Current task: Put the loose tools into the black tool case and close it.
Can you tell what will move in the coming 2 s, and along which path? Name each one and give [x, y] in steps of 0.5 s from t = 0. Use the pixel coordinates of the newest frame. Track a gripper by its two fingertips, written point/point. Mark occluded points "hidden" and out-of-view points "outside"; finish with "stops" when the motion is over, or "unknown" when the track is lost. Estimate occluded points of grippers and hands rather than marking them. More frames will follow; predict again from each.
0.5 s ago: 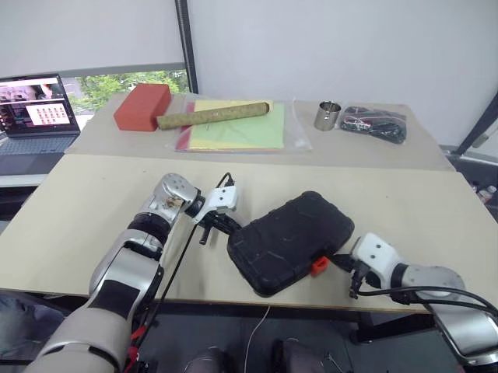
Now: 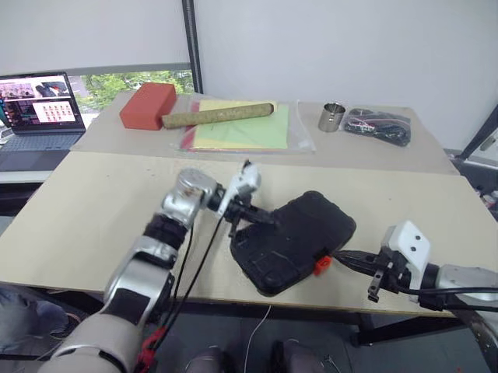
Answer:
black tool case with orange latch: [292, 242] [292, 242] [292, 242] [285, 239] [278, 235]
left gripper: [275, 224]/[278, 220] [281, 229]/[283, 225] [286, 232]/[288, 228] stops
right gripper: [333, 256]/[334, 253] [332, 271]/[334, 268] [325, 274]/[326, 271] [316, 264]/[317, 260] [311, 252]/[313, 249]

